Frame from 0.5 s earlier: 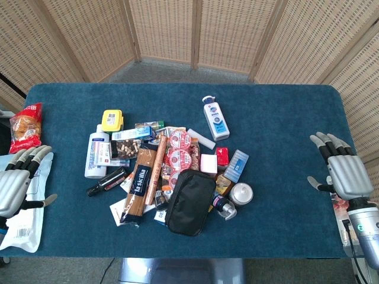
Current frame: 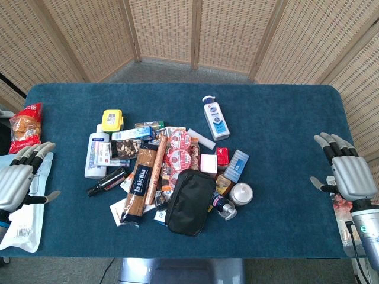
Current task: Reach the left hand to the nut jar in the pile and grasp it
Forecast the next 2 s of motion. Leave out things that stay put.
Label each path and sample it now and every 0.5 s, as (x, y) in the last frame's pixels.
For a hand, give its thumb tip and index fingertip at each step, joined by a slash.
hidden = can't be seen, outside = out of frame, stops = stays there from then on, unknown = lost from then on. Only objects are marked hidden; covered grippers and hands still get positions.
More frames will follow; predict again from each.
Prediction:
left robot hand: (59, 192)/(54, 144) (77, 178)/(76, 134) (99, 169)/(99, 129) (118, 166)/(118, 131) (124, 160)/(126, 136)
right robot hand: (311, 177)/(314, 136) (319, 185)/(325, 143) (329, 191)/(340, 148) (339, 193)/(352, 150) (345, 193)/(360, 151)

